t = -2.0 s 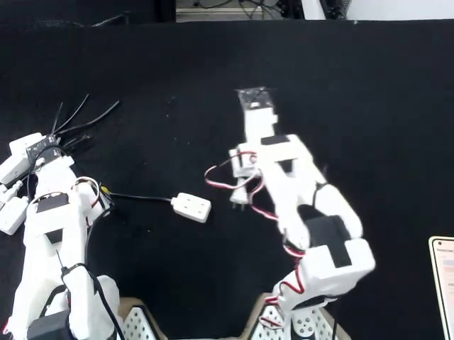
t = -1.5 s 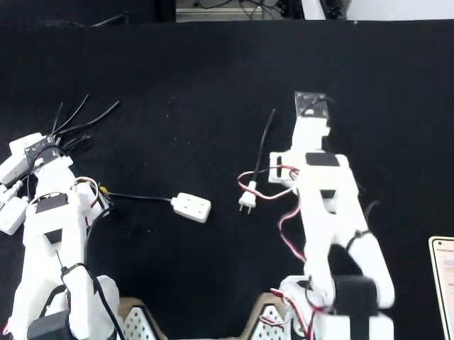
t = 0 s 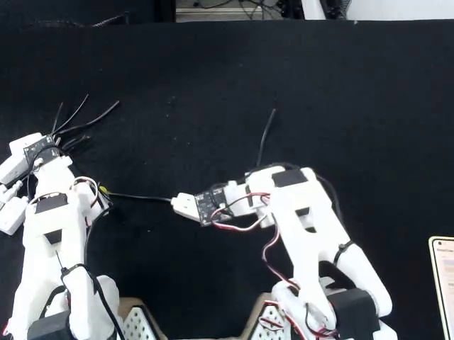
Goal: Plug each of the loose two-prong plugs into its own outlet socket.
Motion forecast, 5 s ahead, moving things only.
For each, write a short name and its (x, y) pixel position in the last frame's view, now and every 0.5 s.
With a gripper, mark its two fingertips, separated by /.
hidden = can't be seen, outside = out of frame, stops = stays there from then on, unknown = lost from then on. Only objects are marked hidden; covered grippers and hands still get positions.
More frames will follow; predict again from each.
white two-prong plug with black cord: hidden hidden hidden hidden hidden (250, 200) (251, 202) hidden (190, 172) (169, 176) (154, 190)
left gripper: (101, 187)/(75, 193) (100, 187)/(75, 193) (100, 187)/(75, 193) (100, 187)/(75, 193) (100, 187)/(75, 193) (100, 187)/(75, 193) (100, 187)/(75, 193) (99, 186)/(73, 191) (99, 173)/(70, 179) (120, 172)/(89, 177) (135, 171)/(107, 175)
right gripper: (261, 210)/(246, 188) (255, 201)/(245, 189) (256, 200)/(250, 187) (257, 200)/(255, 186) (248, 203)/(255, 191) (249, 206)/(253, 193) (251, 209)/(256, 196) (223, 197)/(232, 187) (187, 178)/(196, 168) (167, 182)/(175, 171) (153, 197)/(160, 185)

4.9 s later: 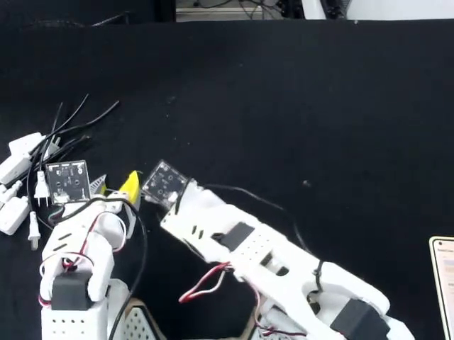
white outlet socket with black cord: hidden hidden hidden hidden hidden (192, 208) (192, 208) (192, 208) (190, 209) (192, 200) (192, 197)
white two-prong plug with black cord: (153, 190) (155, 191) (148, 195) (148, 195) (167, 190) (189, 190) (204, 193) hidden hidden (213, 209) hidden
left gripper: (135, 171)/(106, 175) (135, 172)/(107, 176) (133, 176)/(105, 180) (133, 176)/(105, 180) (122, 175)/(94, 180) (119, 176)/(92, 183) (127, 181)/(98, 186) stops
right gripper: (152, 197)/(160, 185) (154, 198)/(162, 186) (150, 203)/(157, 191) (150, 203)/(157, 191) (167, 198)/(174, 186) (187, 196)/(195, 185) (200, 200)/(207, 188) (193, 202)/(201, 190) (191, 214)/(198, 203) (207, 215)/(214, 203) (213, 205)/(218, 193)

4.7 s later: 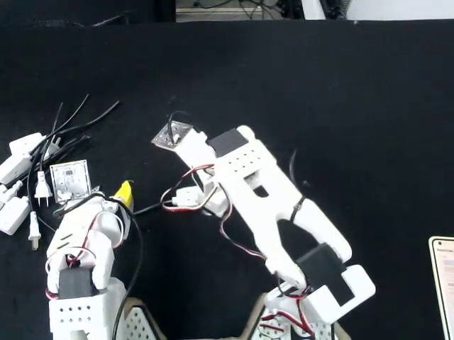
white two-prong plug with black cord: (214, 207) hidden hidden hidden hidden hidden hidden hidden hidden (225, 191) (212, 196)
left gripper: (128, 181)/(99, 186) (128, 182)/(100, 188) (128, 184)/(100, 190) (110, 186)/(82, 194) (106, 187)/(79, 195) stops
right gripper: (212, 212)/(219, 200) (213, 200)/(217, 188) (214, 188)/(216, 175) (214, 183)/(214, 170) (224, 176)/(224, 163) (224, 176)/(224, 163) (220, 181)/(220, 167) (218, 185)/(218, 172) (221, 190)/(223, 177) (224, 196)/(228, 183) (212, 202)/(217, 189)

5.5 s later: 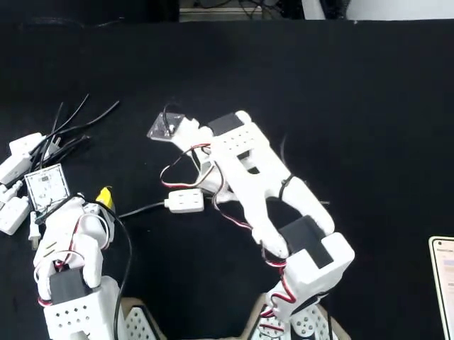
white two-prong plug with black cord: (220, 196) (221, 195) (222, 192) (222, 193) (221, 194) (219, 196) (212, 185) (188, 181) (169, 183) (161, 183) (160, 184)
left gripper: (106, 187)/(79, 195) (106, 187)/(79, 195) (106, 187)/(79, 195) (106, 187)/(79, 195) (106, 187)/(79, 195) (106, 187)/(79, 195) (111, 186)/(84, 194) (129, 181)/(101, 185) (144, 176)/(116, 179) (147, 177)/(120, 178) (147, 178)/(120, 178)
right gripper: (221, 203)/(224, 189) (223, 202)/(224, 188) (225, 199)/(225, 185) (224, 200)/(225, 185) (223, 201)/(224, 187) (220, 203)/(222, 189) (211, 192)/(216, 179) (188, 189)/(195, 176) (168, 190)/(175, 178) (160, 190)/(167, 178) (159, 191)/(166, 178)

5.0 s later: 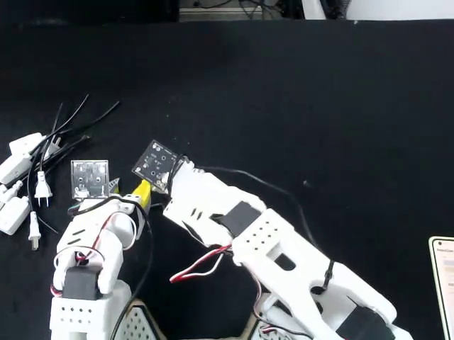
white two-prong plug with black cord: (160, 184) (159, 186) (162, 190) (164, 190) (166, 190) (192, 197) (204, 198) (196, 195) (196, 195) (195, 198) (191, 201)
left gripper: (147, 178)/(120, 178) (143, 179)/(120, 170) (150, 182)/(125, 178) (147, 180)/(121, 179) (144, 178)/(117, 180) (144, 187)/(117, 190) (145, 190)/(117, 192) (128, 186)/(100, 189) (119, 184)/(92, 188) (118, 184)/(92, 188) (92, 184)/(66, 192)
right gripper: (159, 191)/(166, 178) (157, 193)/(165, 181) (160, 196)/(167, 184) (162, 196)/(170, 184) (164, 196)/(172, 185) (190, 204)/(197, 192) (200, 203)/(209, 192) (193, 200)/(202, 189) (193, 200)/(202, 190) (192, 203)/(201, 192) (189, 207)/(196, 195)

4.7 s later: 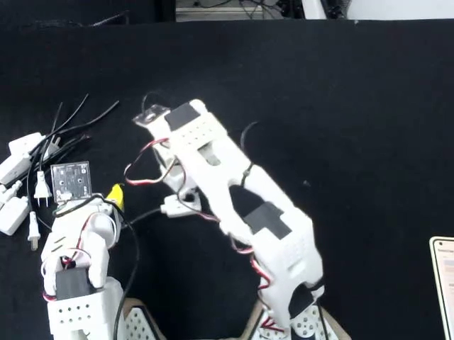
white outlet socket with black cord: (182, 205) (181, 204) (181, 203) (210, 178) (326, 101) (366, 109) (381, 122) (384, 124) stops
white two-prong plug with black cord: (191, 200) (191, 203) (193, 204) (196, 200) hidden hidden hidden hidden (389, 125) stops
left gripper: (118, 184)/(91, 188) (75, 184)/(50, 195) (40, 183)/(17, 200) (43, 182)/(19, 199) (60, 176)/(34, 190) (85, 171)/(57, 186) stops
right gripper: (187, 205)/(196, 194) (190, 209)/(195, 196) (193, 211)/(195, 197) (219, 189)/(224, 177) (325, 116)/(337, 110) (363, 119)/(377, 116) (373, 125)/(391, 125) (357, 110)/(381, 112) (316, 97)/(341, 95) (263, 146)/(285, 137) (228, 189)/(248, 177)

